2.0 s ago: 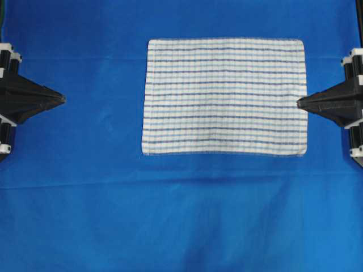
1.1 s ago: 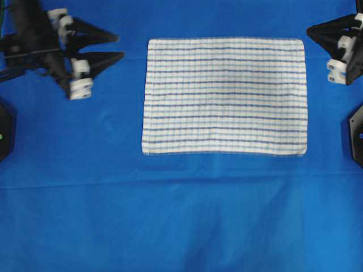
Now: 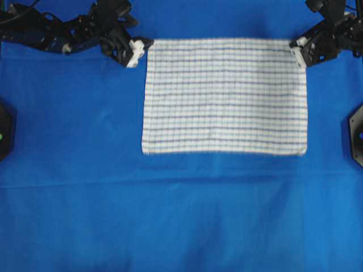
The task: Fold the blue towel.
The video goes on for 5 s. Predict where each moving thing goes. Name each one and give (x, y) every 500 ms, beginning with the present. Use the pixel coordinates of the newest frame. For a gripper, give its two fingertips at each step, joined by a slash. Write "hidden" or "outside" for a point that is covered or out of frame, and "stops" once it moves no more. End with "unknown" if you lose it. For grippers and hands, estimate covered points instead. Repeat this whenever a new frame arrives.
blue-striped white towel: (225, 97) (225, 95) (225, 95) (225, 93) (225, 103) (225, 113) (224, 116) (224, 120) stops
robot's left gripper: (139, 19)/(157, 43) (148, 28)/(155, 39) (151, 38)/(153, 40) (150, 31)/(151, 33) (151, 58)/(152, 61) (148, 116)/(148, 119) (147, 129)/(147, 132) (148, 127)/(148, 134) (145, 97)/(148, 128) (146, 73)/(152, 103) (149, 73)/(155, 101)
robot's right gripper: (288, 47)/(310, 31) (293, 44)/(303, 36) (293, 40)/(302, 34) (294, 30)/(303, 24) (301, 59)/(309, 52) (299, 101)/(305, 92) (298, 124)/(302, 114) (296, 133)/(300, 123) (288, 128)/(299, 100) (291, 100)/(308, 76) (287, 100)/(303, 75)

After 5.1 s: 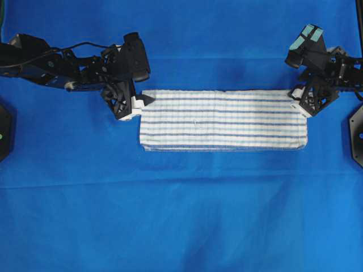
blue-striped white towel: (223, 121) (223, 120) (223, 114) (223, 97) (228, 86) (231, 76) (238, 77) (257, 79) (243, 83) (220, 88) (212, 90)
robot's left gripper: (149, 74)/(155, 102) (153, 95)/(154, 99) (147, 92)/(148, 95) (146, 79)/(147, 83) (164, 100)/(164, 104) (204, 132)/(203, 137) (241, 142)/(241, 147) (268, 149)/(268, 153) (228, 150)/(229, 154) (208, 144)/(209, 148) (199, 125)/(202, 156)
robot's right gripper: (286, 99)/(303, 74) (290, 92)/(295, 84) (289, 85)/(294, 77) (299, 69)/(305, 60) (287, 57)/(293, 48) (258, 1)/outside outside outside (215, 9)/(221, 0) (199, 10)/(205, 1) (193, 21)/outside

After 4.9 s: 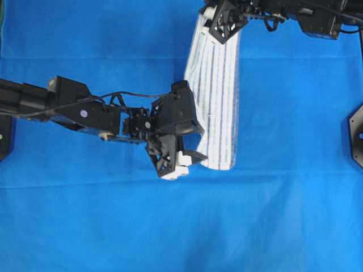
blue-striped white towel: (213, 90) (209, 90) (206, 91) (206, 91) (206, 91) (206, 90) (206, 90) (206, 88) (205, 82) (205, 91) (205, 108)
robot's left gripper: (204, 130)/(208, 160) (177, 82)/(180, 116) (147, 26)/(156, 59) (157, 13)/(169, 45) outside/(192, 20) outside/(203, 23) (191, 15)/(194, 19) (190, 11)/(192, 14) outside/(192, 1) (187, 31)/(188, 35) (187, 105)/(188, 109)
robot's right gripper: (195, 18)/outside (211, 21)/outside (251, 47)/(264, 16) (249, 35)/(267, 6) (233, 23)/outside (228, 28)/(248, 8) (231, 24)/(238, 16) (230, 21)/(238, 14) (231, 7)/outside (231, 36)/(238, 26) (233, 101)/(237, 90)

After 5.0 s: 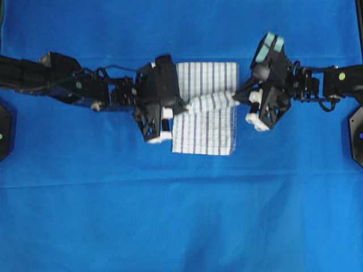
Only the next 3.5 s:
robot's left gripper: (187, 105)/(188, 109) (185, 136)/(185, 140) (185, 134)/(185, 144) (175, 114)/(175, 144) (144, 94)/(142, 129) (70, 74)/(69, 113) (49, 88)/(47, 123) (49, 88)/(48, 123)
robot's right gripper: (233, 101)/(237, 90) (230, 136)/(233, 124) (230, 138)/(233, 126) (226, 144)/(232, 115) (259, 118)/(263, 83) (305, 109)/(308, 71) (306, 122)/(308, 88) (305, 121)/(307, 87)

